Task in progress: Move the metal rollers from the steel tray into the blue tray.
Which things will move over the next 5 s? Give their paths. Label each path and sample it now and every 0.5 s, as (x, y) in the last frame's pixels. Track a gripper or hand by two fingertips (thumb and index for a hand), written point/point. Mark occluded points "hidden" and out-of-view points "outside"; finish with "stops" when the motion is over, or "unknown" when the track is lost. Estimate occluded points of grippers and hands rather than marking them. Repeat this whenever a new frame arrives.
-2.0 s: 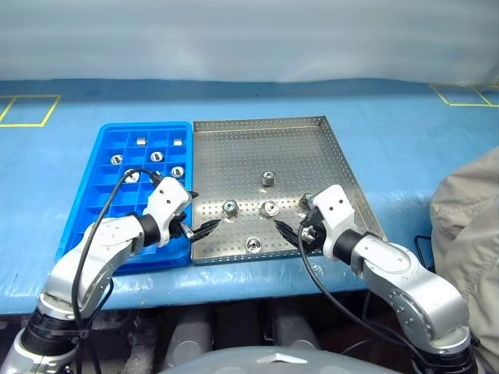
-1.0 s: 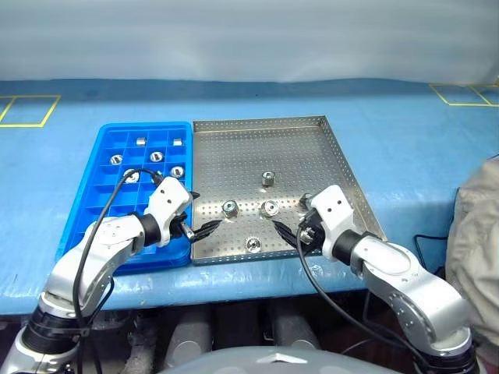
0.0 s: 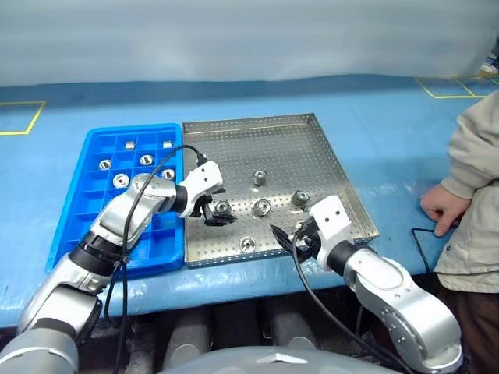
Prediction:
metal roller: (223, 209) (217, 205) (207, 185) hidden hidden hidden (78, 217) (68, 222) (70, 221) (82, 212) hidden
metal roller: (262, 207) (259, 206) (259, 206) hidden hidden (268, 208) (252, 206) (248, 205) (238, 196) (187, 163) (133, 191)
metal roller: (300, 199) (296, 198) (300, 199) (316, 204) (312, 203) hidden (288, 195) (282, 193) (281, 193) hidden (322, 206)
metal roller: (260, 178) (256, 178) (261, 178) (276, 180) (272, 179) (267, 178) (247, 176) hidden (244, 176) (259, 177) (283, 180)
metal roller: (247, 245) (245, 245) (248, 245) (260, 245) (257, 244) (254, 243) (239, 243) (235, 243) (236, 243) (247, 243) (264, 245)
metal roller: (302, 229) (299, 228) (299, 228) hidden hidden hidden (292, 223) (287, 221) (286, 221) hidden hidden
left gripper: (225, 190)/(237, 219) (215, 197)/(224, 218) (182, 178)/(193, 189) (95, 180)/(114, 178) (100, 184)/(125, 183) (118, 165)/(157, 168) (231, 173)/(259, 196) (247, 189)/(266, 213) (234, 189)/(247, 201) (179, 159)/(198, 161) (125, 187)/(145, 188)
right gripper: (270, 224)/(303, 207) (272, 223)/(303, 207) (261, 216)/(292, 198) (231, 210)/(260, 188) (236, 214)/(265, 193) (250, 210)/(282, 194) (279, 220)/(315, 208) (278, 218)/(315, 208) (272, 216)/(308, 204) (244, 214)/(274, 192) (213, 218)/(236, 190)
human hand: (438, 235)/(434, 218) (433, 232)/(424, 214) (438, 237)/(429, 219) (456, 254)/(446, 235) (451, 249)/(441, 231) (444, 242)/(434, 225) (421, 222)/(410, 205) (414, 216)/(403, 200) (416, 217)/(405, 201) (436, 233)/(425, 216) (464, 260)/(453, 240)

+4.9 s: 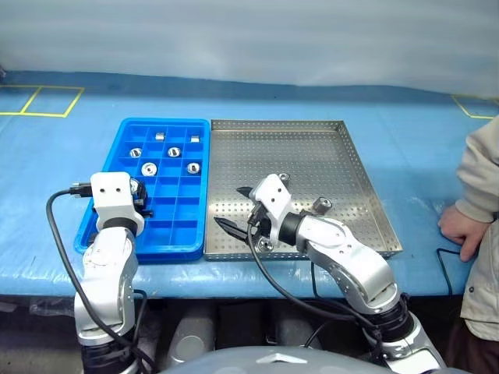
metal roller: hidden (119, 189) (109, 195) (89, 207) (86, 209) (90, 208) (97, 203) (125, 187) (147, 177) (165, 170) (182, 164)
metal roller: (132, 187) (139, 209) hidden hidden (115, 225) (118, 223) (124, 219) (148, 206) (168, 198) (183, 192) (198, 186)
metal roller: (322, 206) (324, 206) hidden (296, 196) (298, 197) (302, 198) (267, 172) (220, 163) hidden hidden hidden
metal roller: (283, 180) (284, 180) (275, 178) (260, 177) (258, 177) (260, 177) hidden (296, 184) (310, 189) (326, 195) (342, 200)
metal roller: (264, 245) (265, 245) (260, 244) (248, 243) (247, 244) (248, 244) (252, 245) (270, 247) hidden hidden hidden
metal roller: hidden hidden hidden (301, 228) (300, 229) (302, 230) hidden (334, 243) (345, 253) (357, 264) (370, 274)
left gripper: (123, 183)/(143, 184) (131, 203)/(151, 203) (170, 161)/(214, 175) (222, 182)/(248, 204) (240, 185)/(266, 210) (241, 187)/(266, 212) (196, 167)/(231, 180) (127, 176)/(171, 178) (109, 182)/(155, 182) (113, 181)/(159, 181) (118, 179)/(163, 181)
right gripper: (214, 217)/(236, 189) (213, 222)/(235, 194) (250, 216)/(278, 196) (275, 215)/(310, 201) (286, 197)/(322, 189) (294, 197)/(316, 192) (259, 176)/(274, 165) (213, 169)/(227, 156) (204, 171)/(218, 159) (210, 174)/(224, 162) (216, 177)/(231, 165)
human hand: (464, 259)/(453, 240) (465, 261)/(455, 242) (456, 252)/(445, 232) (437, 233)/(426, 216) (435, 231)/(424, 214) (438, 233)/(427, 216) (447, 241)/(436, 223) (476, 272)/(465, 252) outside outside outside

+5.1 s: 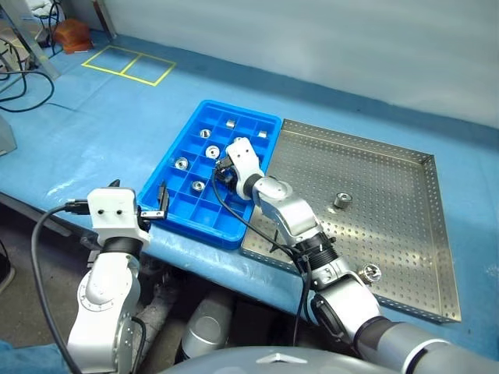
metal roller: (182, 164) (175, 166) (133, 180) (122, 187) (127, 185) (137, 180) (165, 170) (166, 169) (144, 179) (117, 193) (90, 206)
metal roller: (198, 186) (192, 188) (154, 200) (145, 206) (149, 204) (158, 200) (183, 191) (184, 190) hidden hidden hidden
metal roller: hidden (218, 176) (182, 181) (172, 184) (177, 183) (186, 180) (211, 175) (212, 176) (192, 182) (168, 188) (144, 195)
metal roller: (342, 200) (336, 197) hidden (290, 184) (256, 173) (214, 167) hidden (227, 199) hidden hidden hidden
metal roller: hidden (299, 258) (273, 249) (264, 247) (268, 248) (275, 250) (291, 255) (292, 256) (279, 252) (263, 249) (246, 245)
metal roller: (370, 274) (366, 268) hidden hidden hidden hidden (362, 265) hidden hidden hidden (301, 230)
left gripper: (119, 179)/(164, 181) (161, 181)/(202, 189) (208, 195)/(242, 213) (209, 198)/(242, 217) (175, 196)/(212, 207) (143, 206)/(184, 210) (149, 200)/(191, 206) (164, 194)/(204, 201) (188, 195)/(220, 203) (216, 206)/(237, 213) (243, 218)/(253, 224)
right gripper: (215, 177)/(232, 164) (225, 156)/(255, 142) (279, 164)/(326, 163) (277, 185)/(310, 179) (246, 177)/(269, 167) (209, 175)/(223, 161) (212, 195)/(226, 183) (217, 199)/(239, 180) (244, 188)/(274, 171) (276, 187)/(312, 176) (309, 185)/(350, 182)
human hand: outside outside (487, 287)/(476, 264) (473, 272)/(462, 251) (478, 278)/(468, 257) (489, 291)/(477, 268) outside outside (485, 285)/(477, 270) (463, 261)/(453, 244) (441, 237)/(429, 219)

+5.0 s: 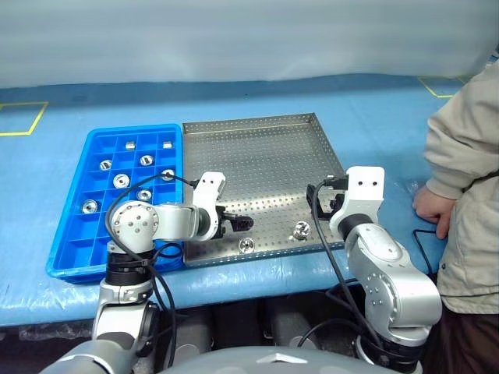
metal roller: (90, 206) hidden hidden hidden hidden hidden hidden (48, 239) (55, 234) (71, 221) (82, 211)
metal roller: hidden hidden (164, 217) (164, 217) (156, 222) (145, 227) hidden hidden hidden hidden (162, 217)
metal roller: (246, 245) (245, 245) (244, 245) (244, 245) (239, 246) (231, 247) (225, 247) (224, 247) hidden hidden (259, 216)
metal roller: (301, 230) (299, 229) (297, 228) (297, 228) (292, 226) (282, 223) (276, 221) (274, 221) (279, 222) (289, 225) (296, 227)
left gripper: (243, 218)/(253, 224) (238, 197)/(255, 207) (226, 168)/(252, 183) (252, 172)/(242, 210) (249, 207)/(214, 221) (242, 223)/(203, 228) (239, 236)/(197, 236) (242, 241)/(204, 242) (247, 230)/(211, 240) (244, 215)/(207, 235) (235, 209)/(195, 236)
right gripper: (309, 185)/(350, 182) (306, 189)/(347, 185) (303, 192)/(344, 189) (301, 190)/(342, 188) (304, 189)/(345, 186) (306, 189)/(346, 187) (306, 189)/(347, 188) (306, 189)/(348, 188) (300, 189)/(341, 187) (284, 189)/(323, 184) (277, 187)/(316, 181)
human hand: (441, 237)/(429, 219) (438, 234)/(426, 217) (435, 231)/(423, 214) (436, 231)/(424, 214) (426, 221)/(414, 205) (412, 210)/(399, 194) (402, 203)/(389, 188) (400, 202)/(387, 187) (377, 201)/(363, 188) (317, 199)/(303, 189) (267, 206)/(249, 199)

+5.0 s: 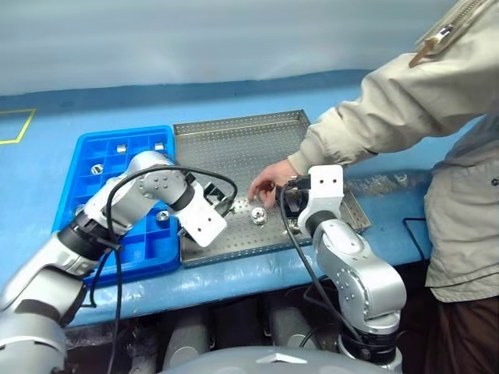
metal roller: (82, 211) (83, 210) (85, 210) (95, 203) (86, 209) (68, 222) (32, 253) (32, 253) (32, 253) (32, 253) (76, 216)
metal roller: hidden hidden hidden (122, 219) (114, 224) (98, 235) (67, 262) (67, 262) (67, 262) (67, 262) (105, 230)
metal roller: hidden hidden (140, 197) hidden (140, 196) (125, 204) (92, 225) (92, 225) (92, 225) (92, 225) hidden
metal roller: (162, 217) hidden hidden hidden hidden (152, 222) (124, 238) (124, 238) (124, 238) (124, 238) (158, 218)
metal roller: (259, 216) (246, 157) (247, 163) (258, 162) (252, 163) hidden hidden hidden hidden hidden (160, 164)
metal roller: (296, 227) (296, 227) (297, 228) hidden hidden (287, 223) (264, 217) (264, 217) (264, 217) (264, 217) hidden
left gripper: (235, 209)/(195, 236) (235, 218)/(201, 250) (222, 192)/(232, 231) (216, 162)/(244, 189) (238, 136)/(271, 146) (226, 143)/(263, 148) (212, 148)/(249, 150) (201, 154)/(238, 154) (193, 159)/(228, 158) (201, 162)/(221, 163) (151, 155)/(173, 153)
right gripper: (277, 187)/(316, 181) (274, 187)/(313, 181) (271, 189)/(310, 182) (262, 188)/(299, 178) (270, 191)/(308, 184) (285, 196)/(324, 192) (296, 201)/(337, 199) (295, 201)/(335, 199) (294, 200)/(334, 199) (289, 197)/(329, 195) (245, 187)/(278, 174)
human hand: (267, 206)/(249, 199) (243, 164)/(235, 154) (372, 178)/(363, 167) (411, 205)/(391, 182) (402, 199)/(383, 178) (382, 187)/(365, 168) (417, 236)/(394, 226) outside outside outside outside

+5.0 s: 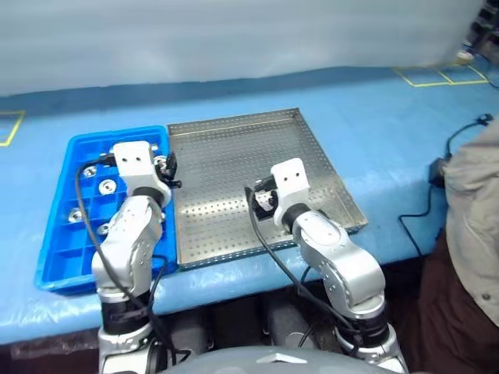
metal roller: (76, 216) hidden (127, 184) (130, 183) (122, 186) (111, 193) (105, 196) (104, 196) (120, 187) (166, 169) (190, 162)
metal roller: (105, 230) hidden (150, 202) (152, 201) hidden (133, 211) (131, 212) (129, 213) hidden (192, 187) (206, 185)
metal roller: hidden (168, 185) (178, 181) (180, 180) (174, 182) (163, 186) (158, 188) (157, 189) (172, 183) hidden (237, 171)
metal roller: (158, 218) (189, 206) (198, 203) (200, 203) (194, 204) (185, 207) (181, 209) (180, 209) (193, 205) hidden hidden
metal roller: (160, 164) (129, 185) hidden (114, 228) (108, 234) (100, 243) (96, 247) (95, 247) (109, 236) (149, 212) (170, 202)
metal roller: hidden hidden (330, 239) (333, 241) hidden hidden (316, 231) (308, 225) (239, 182) (203, 195) (213, 205)
left gripper: (151, 155)/(173, 153) (111, 190)/(131, 187) (96, 211)/(116, 207) (97, 209)/(120, 205) (149, 188)/(188, 193) (218, 205)/(249, 228) (239, 213)/(265, 242) (232, 204)/(258, 232) (167, 181)/(202, 196) (149, 216)/(187, 231) (151, 219)/(190, 231)
right gripper: (245, 187)/(278, 174) (201, 208)/(225, 181) (188, 222)/(209, 189) (190, 221)/(211, 189) (233, 203)/(264, 181) (270, 214)/(303, 197) (303, 237)/(325, 221) (301, 231)/(316, 217) (232, 190)/(246, 175) (196, 202)/(211, 188) (206, 213)/(220, 198)

